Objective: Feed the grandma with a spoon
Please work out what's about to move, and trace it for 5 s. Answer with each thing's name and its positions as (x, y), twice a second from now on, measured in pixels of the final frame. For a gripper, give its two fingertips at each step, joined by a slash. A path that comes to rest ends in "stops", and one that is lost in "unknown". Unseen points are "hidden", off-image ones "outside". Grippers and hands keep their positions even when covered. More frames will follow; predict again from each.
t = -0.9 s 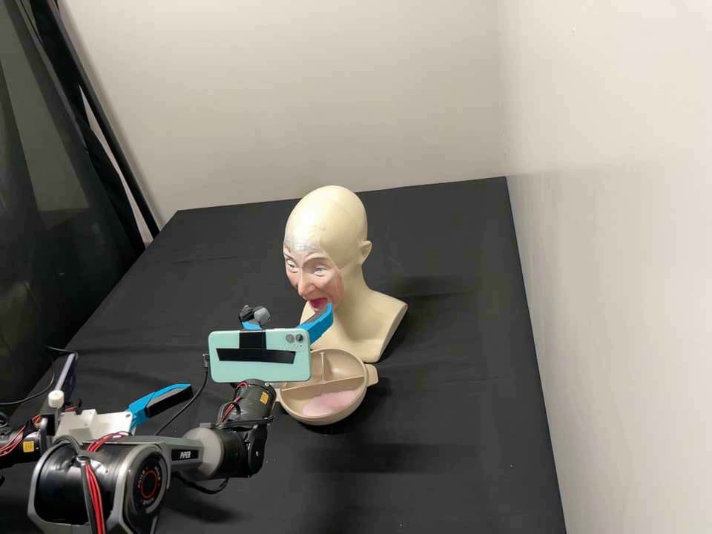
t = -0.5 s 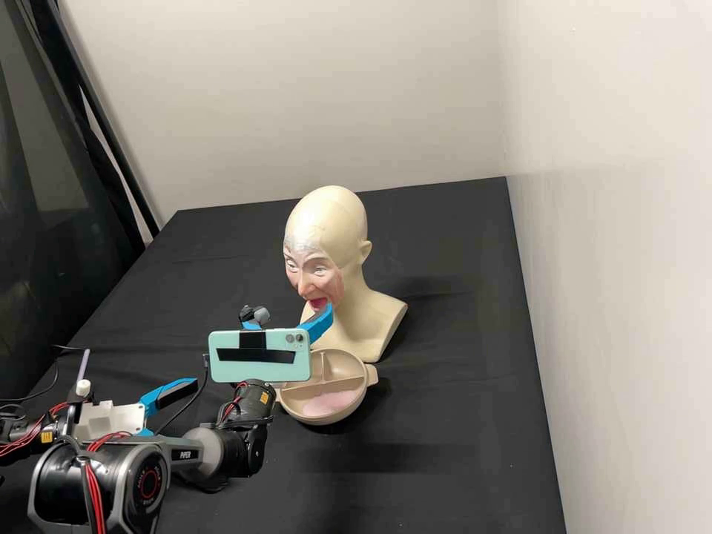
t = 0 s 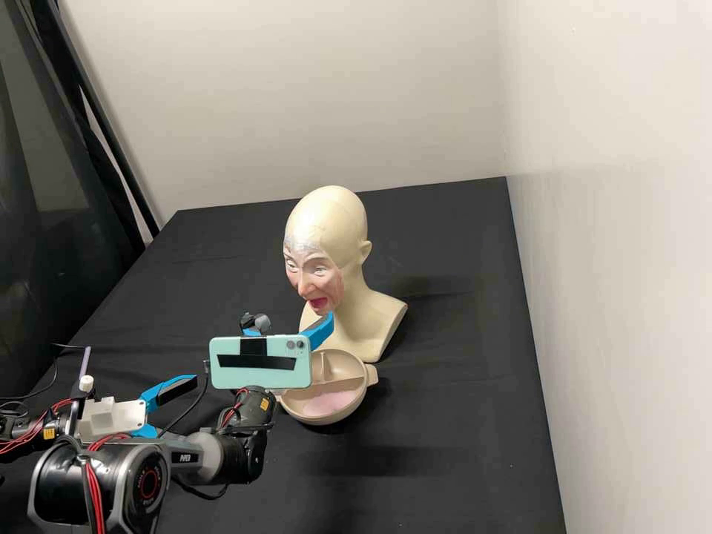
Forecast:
small pale spoon: (303, 386) hidden hidden hidden (303, 386) (303, 386) (303, 386) (305, 386) (313, 385) (318, 378) (318, 368)
left gripper: (196, 379)/(195, 444) (197, 381)/(197, 446) (197, 382)/(197, 450) (198, 385)/(196, 451) (198, 388)/(196, 452) (199, 391)/(197, 455) (201, 395)/(198, 458) stops
right gripper: (255, 317)/(332, 313) (258, 331)/(339, 326) (266, 344)/(343, 341) (280, 361)/(345, 358) (290, 374)/(339, 372) (293, 377)/(328, 376) (298, 380)/(320, 379) (309, 380)/(324, 380) (316, 381)/(329, 381) (319, 373)/(330, 374) (317, 364)/(327, 365)

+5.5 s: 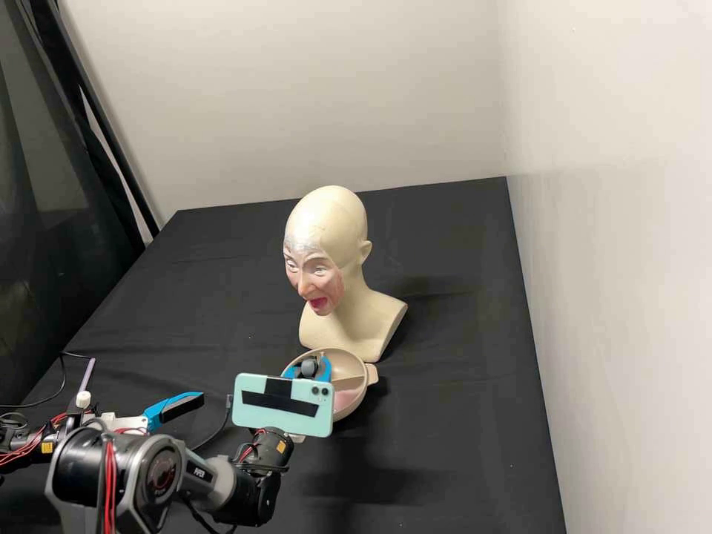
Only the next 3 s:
small pale spoon: (316, 358) (309, 332) (307, 315) (309, 309) (311, 300) (305, 289) (298, 281)
right gripper: (314, 355)/(324, 356) (305, 329)/(315, 330) (304, 315)/(314, 316) (311, 310)/(321, 312) (311, 302)/(321, 302) (302, 292)/(312, 292) (293, 285)/(303, 286)

